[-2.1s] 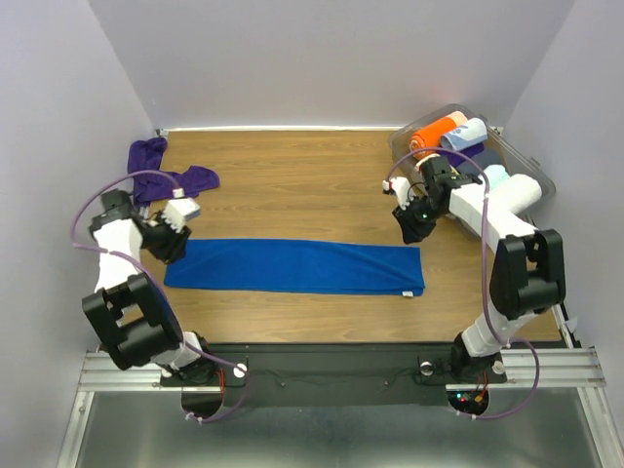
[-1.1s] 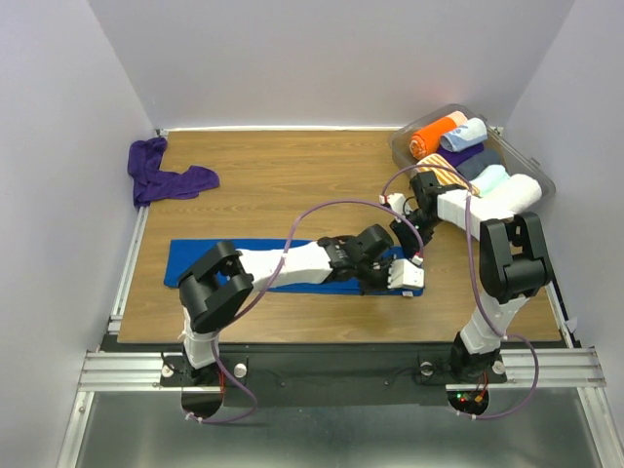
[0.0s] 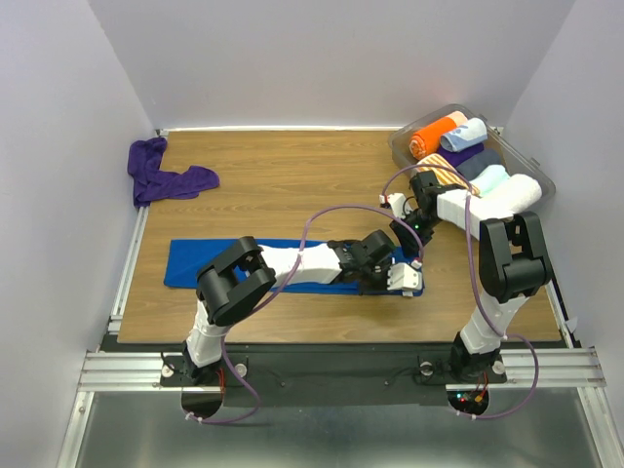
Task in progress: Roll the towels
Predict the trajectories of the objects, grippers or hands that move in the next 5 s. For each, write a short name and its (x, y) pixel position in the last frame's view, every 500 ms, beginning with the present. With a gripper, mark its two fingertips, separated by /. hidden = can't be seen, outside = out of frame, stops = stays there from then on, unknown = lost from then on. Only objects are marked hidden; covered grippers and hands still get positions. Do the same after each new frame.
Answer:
robot's left gripper: (381, 288)/(381, 288) (380, 292)/(380, 292) (378, 286)/(378, 292) (296, 227)/(299, 232) (325, 271)/(327, 278) (359, 280)/(360, 290) (362, 282)/(362, 292) (362, 288)/(362, 288) (363, 289)/(363, 289) (360, 293)/(360, 293) (360, 288)/(360, 295)

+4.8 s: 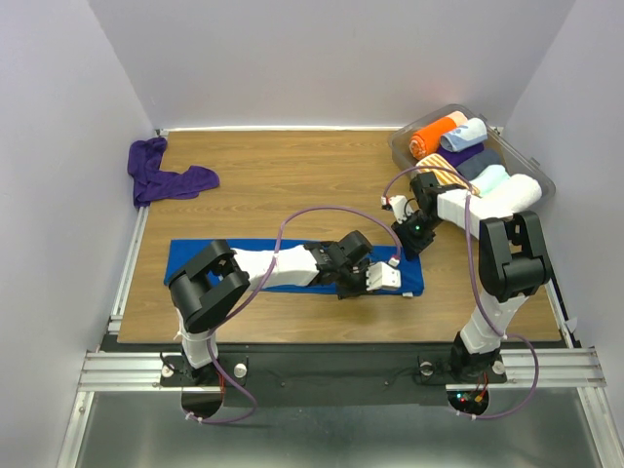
blue towel: (294, 266) (294, 266) (294, 266) (294, 266) (297, 268) (298, 263) (297, 255) stops
robot's left gripper: (360, 288)/(360, 296) (361, 287)/(361, 293) (362, 291)/(362, 291) (348, 272)/(349, 280) (228, 232)/(234, 237) (223, 244)/(228, 247) (212, 240)/(220, 242) (210, 232)/(219, 236) (190, 258)/(198, 261) (177, 262)/(186, 265) (187, 245)/(198, 250)
robot's right gripper: (407, 258)/(409, 257) (407, 259)/(409, 257) (407, 259)/(409, 257) (409, 259)/(410, 257) (418, 265)/(420, 263) (420, 264)/(421, 262) (411, 244)/(415, 240) (414, 244)/(420, 241) (413, 269)/(417, 267) (417, 268)/(420, 266) (412, 248)/(422, 244)

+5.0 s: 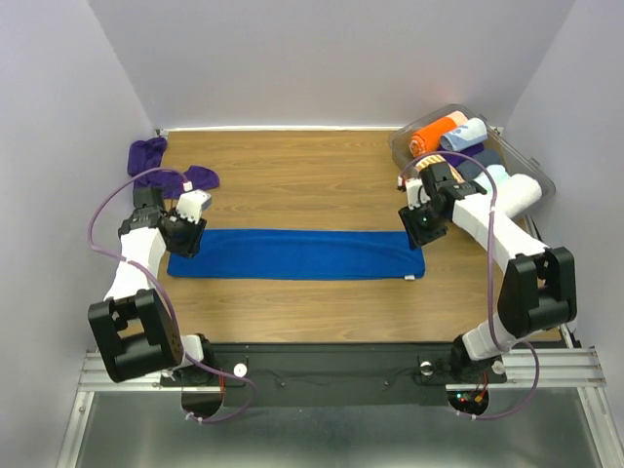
blue towel: (295, 254) (295, 254) (295, 254) (294, 254) (293, 254) (284, 254) (274, 254) (268, 254) stops
robot's left gripper: (187, 245)/(198, 250) (189, 234)/(200, 239) (190, 234)/(202, 238) (189, 233)/(201, 238) (189, 233)/(201, 238) (189, 231)/(201, 236) (188, 228)/(201, 233) (187, 227)/(203, 233) (186, 227)/(203, 232) (183, 232)/(203, 238) (188, 240)/(204, 244)
robot's right gripper: (412, 248)/(422, 244) (419, 256)/(430, 255) (422, 256)/(430, 256) (416, 255)/(418, 255) (411, 252)/(411, 252) (390, 243)/(390, 243) (351, 247)/(351, 247) (321, 253)/(321, 253) (313, 254)/(313, 254) (306, 240)/(318, 237) (338, 247)/(338, 247)

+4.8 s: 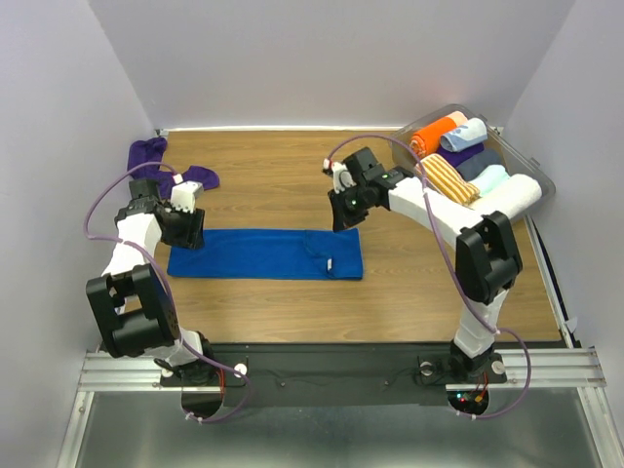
blue towel: (265, 254) (265, 254) (265, 254) (266, 254) (279, 248) (299, 238) (309, 237) (311, 245) (310, 250) (314, 239) (320, 222)
robot's left gripper: (187, 240)/(203, 244) (188, 240)/(204, 244) (187, 240)/(203, 244) (200, 241)/(215, 245) (235, 223)/(247, 227) (281, 176)/(294, 183) (275, 172)/(290, 179) (247, 180)/(264, 190) (281, 209)/(291, 215) (310, 201)/(317, 205) (309, 174)/(323, 184)
robot's right gripper: (334, 230)/(334, 230) (333, 254)/(333, 254) (319, 266)/(321, 265) (326, 255)/(329, 252) (346, 269)/(346, 269) (340, 293)/(342, 292) (346, 267)/(346, 267) (332, 304)/(335, 304) (333, 253)/(336, 252) (351, 243)/(354, 244) (353, 243)/(362, 242)

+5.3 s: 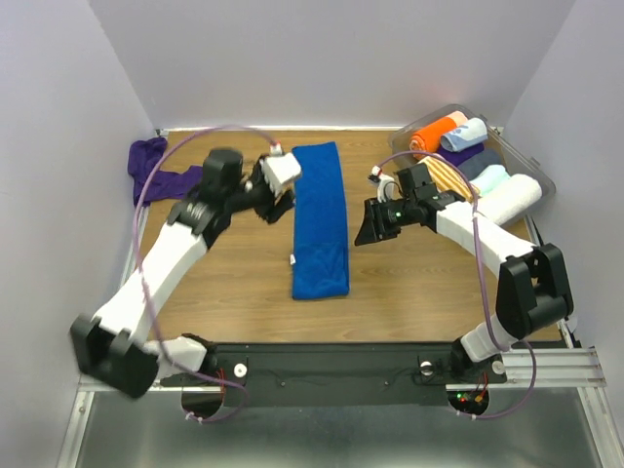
robot's left gripper: (283, 186)/(296, 207) (302, 281)/(301, 307) (307, 273)/(307, 300) (312, 279)/(311, 299) (321, 297)/(321, 298) (318, 297)/(318, 300) (324, 287)/(324, 289) (323, 283)/(323, 284) (324, 282)/(324, 283) (323, 281)/(323, 281) (315, 269)/(317, 275)
robot's right gripper: (354, 243)/(360, 241) (332, 269)/(336, 268) (330, 260)/(337, 257) (333, 279)/(339, 278) (339, 248)/(356, 241) (362, 235)/(379, 219) (386, 247)/(402, 219) (378, 285)/(381, 253) (350, 296)/(347, 268) (339, 298)/(336, 278) (330, 288)/(330, 288)

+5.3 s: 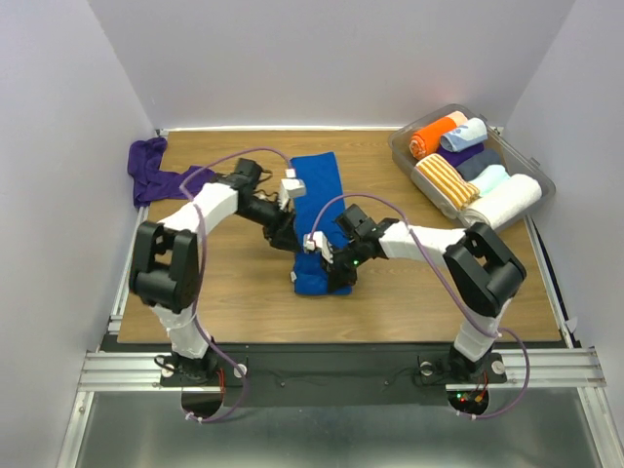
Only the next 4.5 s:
robot's left gripper: (297, 238)/(301, 250) (270, 238)/(279, 267) (307, 271)/(304, 301) (312, 282)/(309, 295) (317, 290)/(316, 295) (320, 288)/(319, 292) (322, 285)/(322, 287) (322, 294)/(322, 294) (318, 289)/(319, 290) (282, 249)/(285, 258)
robot's right gripper: (328, 290)/(328, 290) (324, 289)/(324, 289) (323, 288)/(323, 288) (323, 289)/(323, 289) (326, 269)/(332, 267) (368, 206)/(380, 190) (357, 274)/(364, 245) (339, 302)/(339, 273) (333, 294)/(333, 294) (333, 296)/(333, 296)

